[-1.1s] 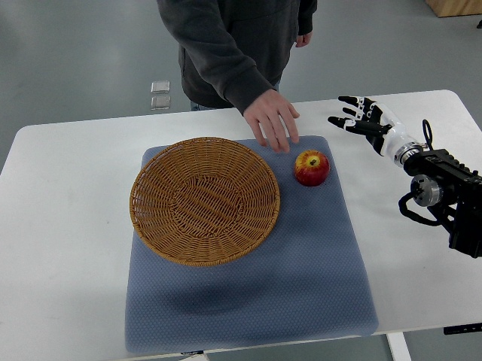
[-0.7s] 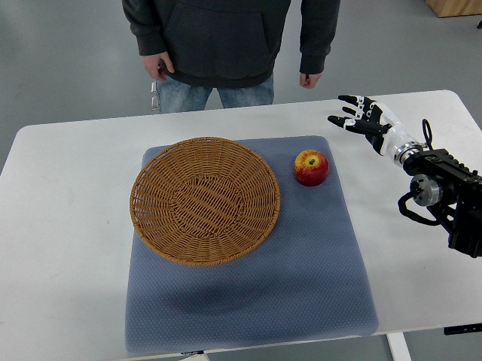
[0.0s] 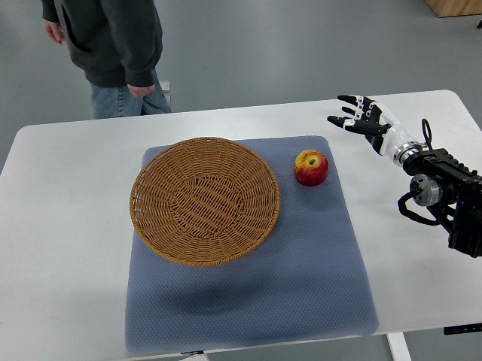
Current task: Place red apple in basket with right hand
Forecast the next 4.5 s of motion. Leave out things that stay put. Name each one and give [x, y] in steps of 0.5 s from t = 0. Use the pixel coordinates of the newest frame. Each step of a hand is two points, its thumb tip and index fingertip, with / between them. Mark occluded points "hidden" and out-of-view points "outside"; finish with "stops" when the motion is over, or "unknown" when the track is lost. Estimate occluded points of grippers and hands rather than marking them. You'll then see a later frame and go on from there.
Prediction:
red apple: [311, 168] [311, 168] [311, 168] [311, 168] [289, 155] [262, 139] [233, 139] [207, 190] [213, 196] [213, 196]
white and black robot hand: [328, 119]/[338, 97] [311, 139]/[316, 113] [294, 170]/[288, 141] [299, 177]/[290, 146] [279, 168]/[269, 137] [253, 154]/[241, 123] [226, 157]/[212, 127] [203, 209]/[181, 184] [213, 195]/[190, 167] [238, 126]/[229, 92]

